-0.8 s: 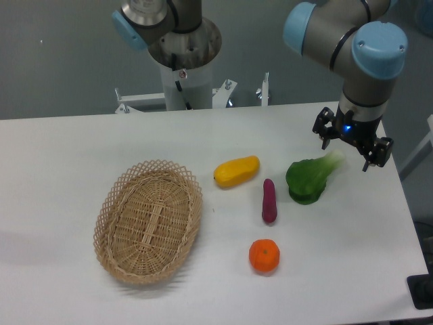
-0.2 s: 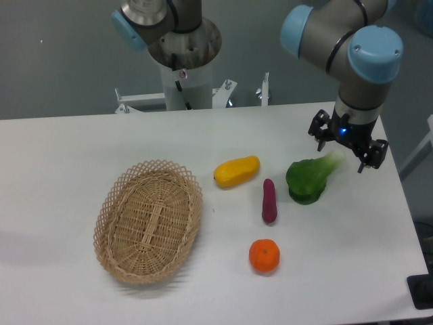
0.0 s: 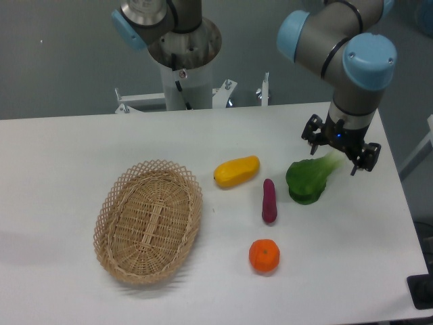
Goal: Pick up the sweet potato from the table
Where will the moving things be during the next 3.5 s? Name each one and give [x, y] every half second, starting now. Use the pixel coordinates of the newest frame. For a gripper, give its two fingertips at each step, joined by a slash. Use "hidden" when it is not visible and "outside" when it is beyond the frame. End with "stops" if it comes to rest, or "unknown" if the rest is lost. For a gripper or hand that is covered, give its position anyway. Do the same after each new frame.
purple sweet potato: [269, 201] [269, 201] [269, 201] [269, 201] [269, 201] [278, 206] [296, 211] [306, 187]
gripper: [353, 169]/[316, 151] [320, 184]/[286, 167] [299, 196]/[264, 184] [288, 205]/[255, 195] [284, 209]/[260, 201] [277, 208]/[273, 206] [301, 215]/[296, 214] [307, 195]/[301, 193]

